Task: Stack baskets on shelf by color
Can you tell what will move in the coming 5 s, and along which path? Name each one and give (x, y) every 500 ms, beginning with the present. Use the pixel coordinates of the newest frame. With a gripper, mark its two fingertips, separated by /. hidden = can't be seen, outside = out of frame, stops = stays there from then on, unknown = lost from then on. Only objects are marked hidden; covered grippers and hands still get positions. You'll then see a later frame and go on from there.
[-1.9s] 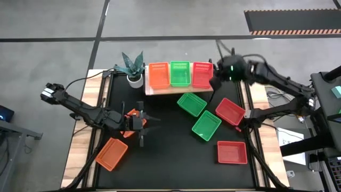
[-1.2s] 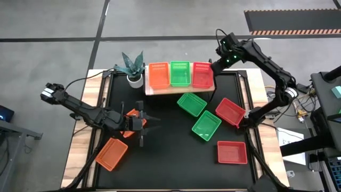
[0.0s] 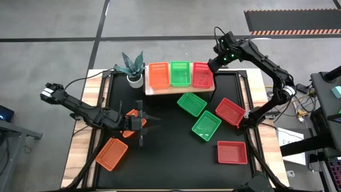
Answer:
left gripper: (161, 119)/(161, 126) (161, 119)/(161, 126) (161, 121)/(161, 127) (161, 122)/(161, 128) (161, 123)/(161, 129) (161, 123)/(161, 129) (161, 123)/(161, 129) (159, 124)/(159, 130) (139, 126)/(136, 135) (131, 127)/(125, 136) (128, 127)/(123, 134)
right gripper: (212, 71)/(214, 72) (211, 72)/(213, 73) (208, 78)/(210, 79) (206, 84)/(207, 86) (203, 90)/(204, 92) (201, 86)/(201, 87) (201, 85)/(202, 86) (212, 85)/(213, 87) (212, 107)/(212, 110) (211, 113)/(211, 116) (211, 114)/(210, 116)

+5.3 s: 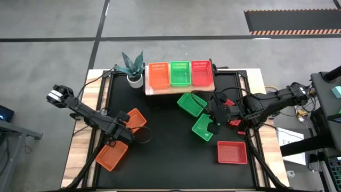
orange plastic basket: (131, 123) (129, 121) (143, 129) (149, 107) (156, 86) (159, 73) (159, 72) stops
left gripper: (127, 129)/(124, 133) (126, 130)/(125, 132) (137, 134)/(137, 137) (144, 116)/(144, 118) (151, 97)/(151, 99) (156, 85)/(156, 87) (157, 83)/(157, 86) (158, 82)/(158, 84) stops

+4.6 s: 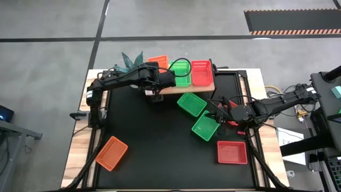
left gripper: (158, 81)/(158, 83) (158, 81)/(158, 83) (158, 81)/(158, 83) (158, 81)/(159, 83) (158, 80)/(159, 83) (158, 80)/(158, 84) (159, 78)/(160, 83) (160, 75)/(161, 82) (155, 77)/(155, 86) (152, 79)/(150, 87) (152, 79)/(150, 87)

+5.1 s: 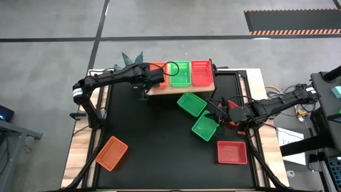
green plastic basket: (206, 125) (206, 125) (206, 125) (206, 125) (206, 125) (206, 125) (206, 125) (201, 129) (195, 135) (189, 140) (184, 114)
left gripper: (152, 79)/(151, 87) (152, 79)/(151, 88) (152, 108)/(152, 115) (149, 123)/(149, 126) (148, 122)/(148, 124) (144, 118)/(144, 120) stops
right gripper: (204, 114)/(204, 116) (204, 114)/(204, 116) (201, 117)/(200, 120) (199, 122)/(197, 126) (200, 126)/(196, 131) (203, 128)/(198, 134) (202, 130)/(198, 134) (199, 135)/(196, 138) (195, 140)/(194, 143) (192, 146)/(191, 148) (187, 122)/(187, 124)

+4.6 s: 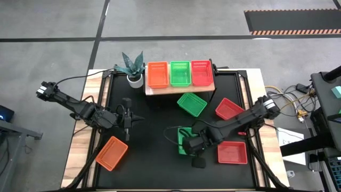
green plastic basket: (188, 141) (183, 107) (178, 74) (180, 68) (181, 67) (180, 69) (181, 68) (180, 73) stops
right gripper: (191, 147)/(191, 149) (186, 116)/(186, 118) (182, 85)/(181, 87) (183, 78)/(182, 80) (183, 77)/(183, 80) (182, 79)/(182, 82) (182, 79)/(182, 81) (182, 77)/(181, 84) (180, 82)/(179, 89) (179, 104)/(179, 111) (182, 133)/(184, 140)

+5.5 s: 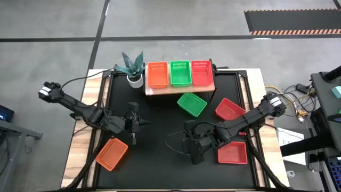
red plastic basket: (230, 111) (230, 111) (230, 111) (230, 111) (230, 112) (223, 116) (215, 121) stops
right gripper: (186, 137)/(189, 143) (202, 125)/(205, 132) (210, 119)/(210, 125) (218, 113)/(216, 118) (222, 110)/(219, 113) (216, 114)/(215, 115) (210, 119)/(209, 121) (211, 124)/(212, 126) (213, 125)/(214, 127) stops

